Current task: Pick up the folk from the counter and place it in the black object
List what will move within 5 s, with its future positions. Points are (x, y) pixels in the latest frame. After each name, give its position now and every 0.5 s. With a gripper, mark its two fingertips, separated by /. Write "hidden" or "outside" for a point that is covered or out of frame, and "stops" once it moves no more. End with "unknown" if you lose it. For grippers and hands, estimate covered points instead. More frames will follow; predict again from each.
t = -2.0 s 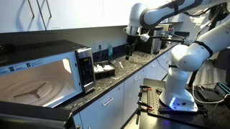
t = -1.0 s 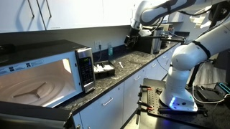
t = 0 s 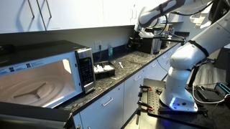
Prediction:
gripper: (136, 48)/(130, 49) (136, 51)/(129, 51) (134, 57)/(127, 57) (134, 61)/(127, 61) (133, 62)/(126, 63) (131, 61)/(124, 62) (131, 62)/(124, 62) (129, 62)/(122, 63) (126, 64)/(121, 64) (125, 65)/(121, 66) (124, 65)/(121, 66)

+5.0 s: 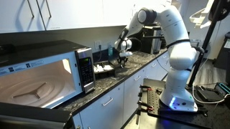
white plastic fork: (121, 65) (121, 65) (121, 64) (119, 63) (116, 62) (114, 61) (111, 59) (110, 59) (106, 61) (100, 63) (98, 66)
gripper: (124, 65)/(121, 66) (123, 66)/(122, 66) (122, 65)/(121, 65) (120, 63)/(119, 64) (117, 63)/(117, 63) (116, 61)/(115, 62) (113, 60)/(112, 60) (112, 59)/(111, 60) (109, 62)/(108, 62) (101, 63)/(100, 63) (97, 67)/(96, 67)

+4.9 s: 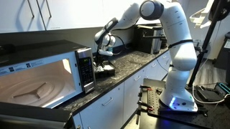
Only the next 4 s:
white plastic fork: (97, 66) (100, 66) (103, 66) (106, 66) (104, 66) (103, 65) (102, 66) stops
gripper: (98, 67)/(97, 67) (98, 68)/(97, 68) (104, 68)/(103, 68) (107, 66)/(106, 66) (106, 66)/(105, 66) (105, 65)/(104, 65) (103, 67)/(102, 67) (102, 70)/(99, 69) (109, 66)/(102, 67)

